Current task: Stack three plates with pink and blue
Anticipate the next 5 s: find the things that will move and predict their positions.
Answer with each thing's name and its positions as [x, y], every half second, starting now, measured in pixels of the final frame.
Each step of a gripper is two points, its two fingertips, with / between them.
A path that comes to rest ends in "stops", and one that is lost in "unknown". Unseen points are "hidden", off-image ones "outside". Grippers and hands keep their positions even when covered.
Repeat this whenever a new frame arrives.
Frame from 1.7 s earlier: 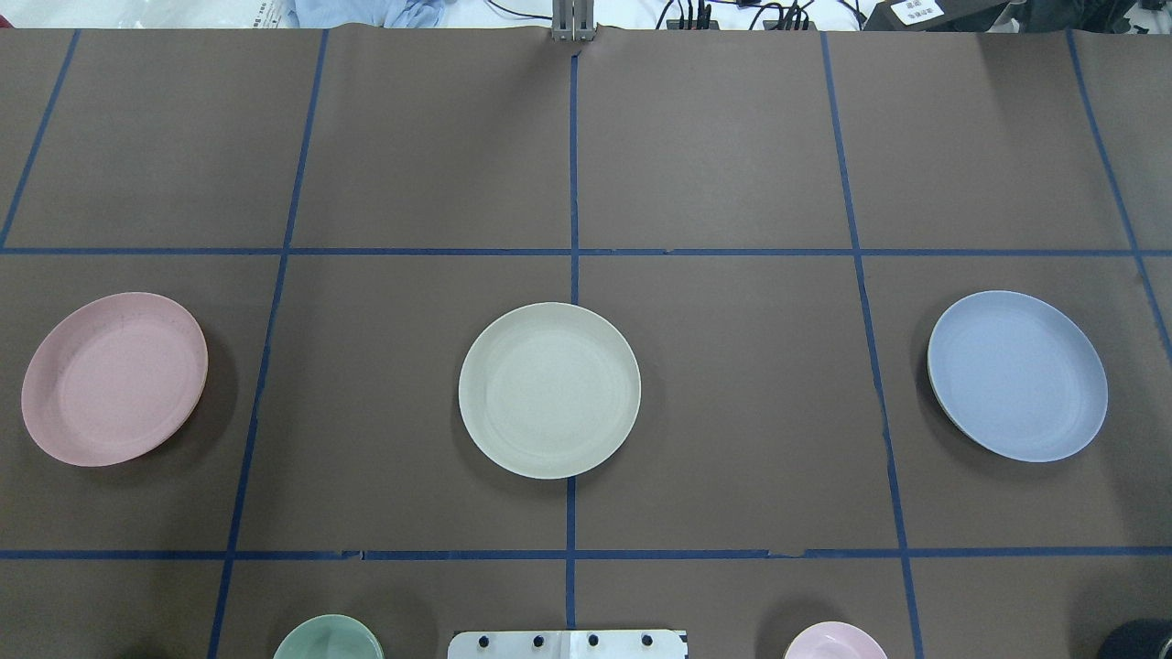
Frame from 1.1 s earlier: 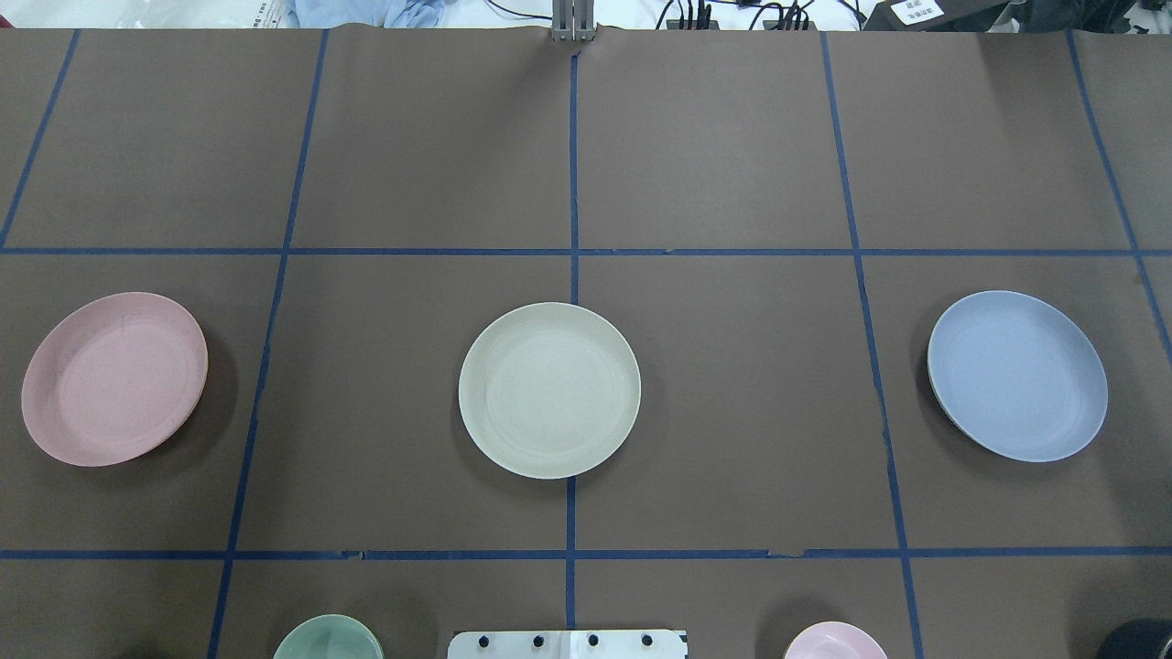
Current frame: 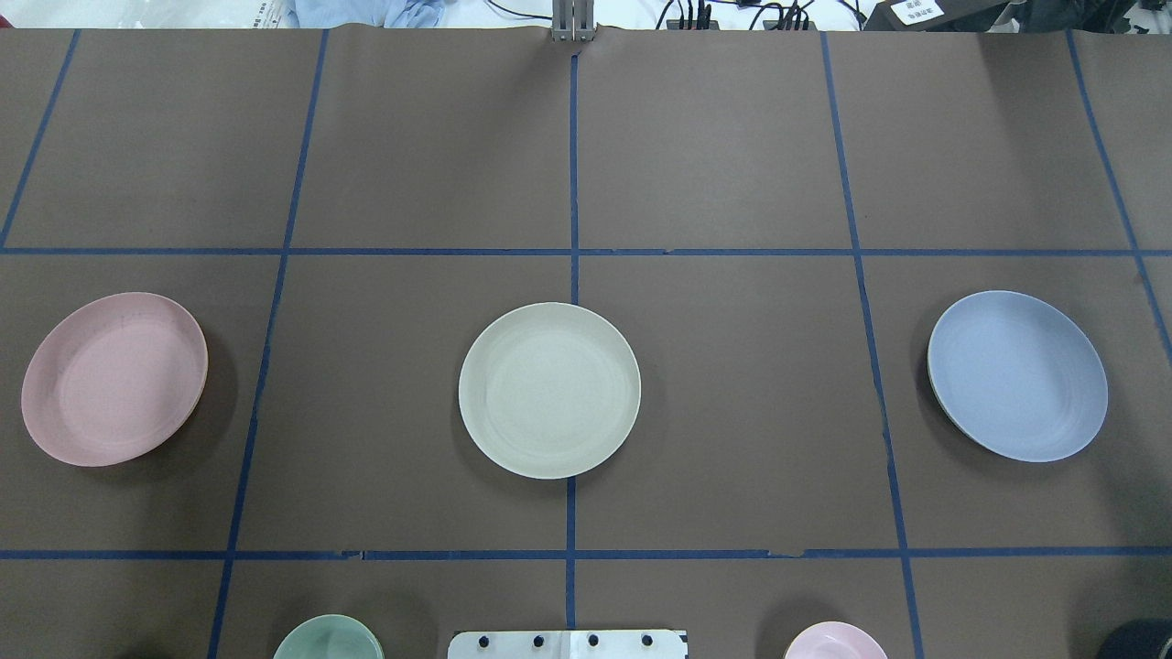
pink plate: [115, 379] [115, 379] [115, 379] [117, 380] [144, 378] [232, 367] [320, 356] [434, 356] [542, 371] [548, 388] [551, 394]
robot's left gripper: outside outside outside/[32, 329] [29, 332]/[61, 348] [56, 345]/[67, 351] [84, 344]/[86, 345] [187, 308]/[189, 308] [380, 317]/[382, 318] [466, 340]/[468, 341] [474, 360]/[476, 360] [471, 360]/[473, 361]

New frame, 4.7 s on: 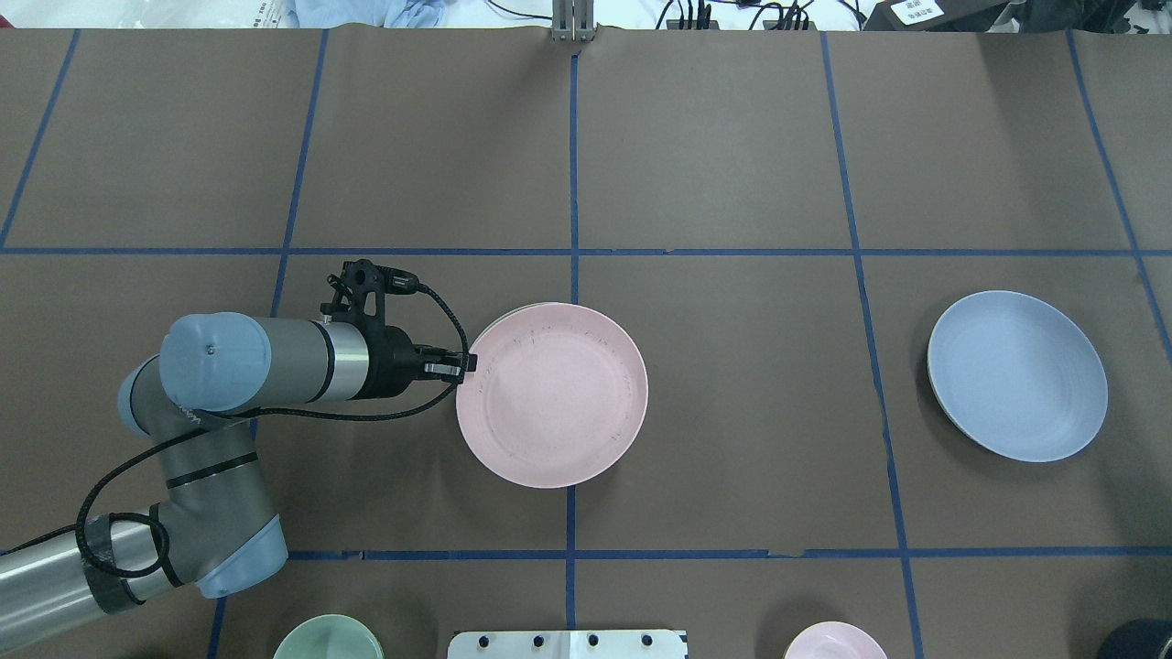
blue plate: [1016, 375] [1016, 375] [1016, 375] [1016, 375] [1016, 375] [1016, 375] [1016, 375] [1010, 378] [955, 329] [815, 297] [643, 275]
robot's left gripper: [472, 361]/[474, 361] [469, 359]/[473, 360] [426, 330]/[468, 343] [277, 258]/[319, 294] [124, 214]/[159, 262] [96, 216]/[132, 265] [94, 216]/[130, 265] [91, 218]/[127, 267] [62, 204]/[100, 253] [27, 192]/[67, 243] [25, 193]/[65, 244]
robot's right gripper: outside outside outside outside [1121, 339]/outside [1074, 365]/[1132, 370] [1079, 376]/[1122, 379] [1085, 378]/[1092, 378] [1038, 334]/[1040, 334] [905, 240]/[907, 240] [731, 280]/[733, 280]

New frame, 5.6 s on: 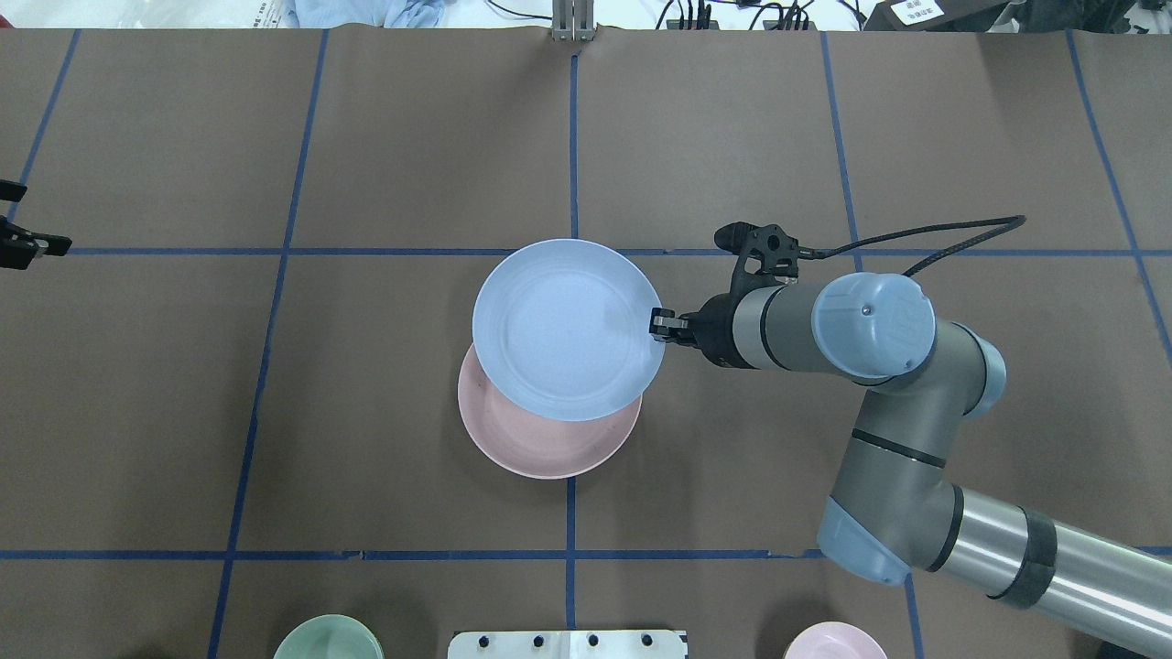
blue plate: [568, 329] [551, 348] [544, 363] [546, 373] [548, 383] stops
robot's left gripper: [25, 195]/[66, 246] [25, 196]/[67, 246] [25, 197]/[66, 247] [24, 200]/[64, 250] [2, 229]/[44, 273] outside outside outside outside outside outside
robot's right gripper: [657, 333]/[659, 334] [637, 353]/[639, 354] [627, 367]/[639, 368] [619, 365]/[676, 374] [754, 249]/[829, 257] [970, 179]/[1041, 164] [1159, 209]/outside outside outside outside outside

